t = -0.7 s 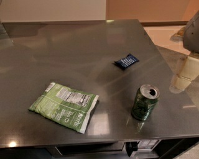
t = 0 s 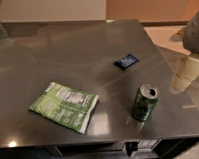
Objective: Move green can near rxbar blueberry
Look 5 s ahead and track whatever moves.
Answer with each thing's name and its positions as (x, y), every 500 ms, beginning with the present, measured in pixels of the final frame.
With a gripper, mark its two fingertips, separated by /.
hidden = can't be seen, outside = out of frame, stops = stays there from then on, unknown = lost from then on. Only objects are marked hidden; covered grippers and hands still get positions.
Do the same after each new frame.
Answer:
green soda can: (145, 102) (145, 102) (145, 102) (145, 102) (145, 102) (145, 102) (144, 102) (142, 92) (141, 81) (140, 73) (140, 68)
robot gripper: (170, 39)/(174, 92) (164, 49)/(171, 102) (158, 58)/(168, 113) (152, 66)/(164, 122) (148, 72)/(158, 128) (145, 80)/(151, 119) (141, 87)/(144, 110) (141, 77)/(143, 97) (141, 68)/(141, 85) (141, 60)/(140, 75) (141, 56)/(140, 70)

